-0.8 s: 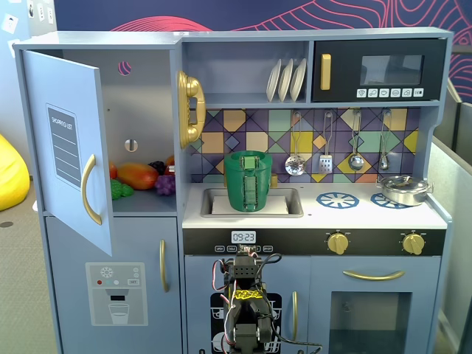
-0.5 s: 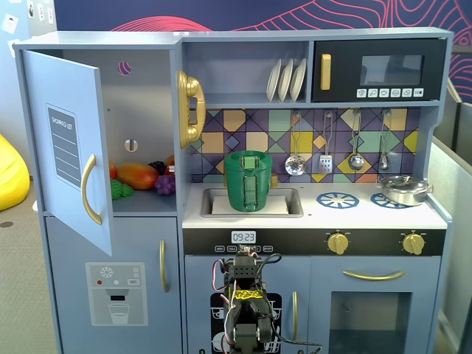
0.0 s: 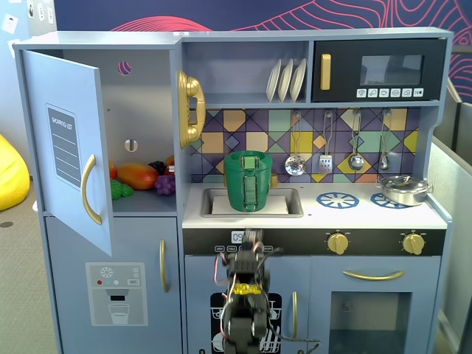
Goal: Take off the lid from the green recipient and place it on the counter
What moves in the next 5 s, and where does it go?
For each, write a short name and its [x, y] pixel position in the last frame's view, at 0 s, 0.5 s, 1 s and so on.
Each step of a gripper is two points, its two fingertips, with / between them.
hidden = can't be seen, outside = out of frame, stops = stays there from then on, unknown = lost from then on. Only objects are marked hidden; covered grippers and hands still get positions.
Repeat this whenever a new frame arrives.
green lid: [249, 161] [249, 161] [249, 161] [249, 161] [249, 161] [266, 156] [296, 147] [324, 174] [334, 198] [334, 204] [334, 204]
robot gripper: [249, 249]/[255, 249] [246, 216]/[257, 216] [242, 183]/[259, 183] [240, 166]/[260, 166] [241, 163]/[257, 163] [257, 157]/[271, 158] [283, 148]/[297, 150] [307, 174]/[320, 177] [318, 197]/[331, 200] [312, 200]/[329, 198] [289, 212]/[307, 209]

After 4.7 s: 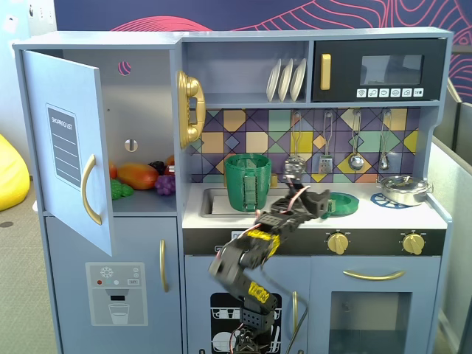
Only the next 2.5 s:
robot gripper: [308, 198]/[327, 193] [276, 221]/[294, 219] [244, 244]/[260, 245] [246, 259]/[251, 259] stops

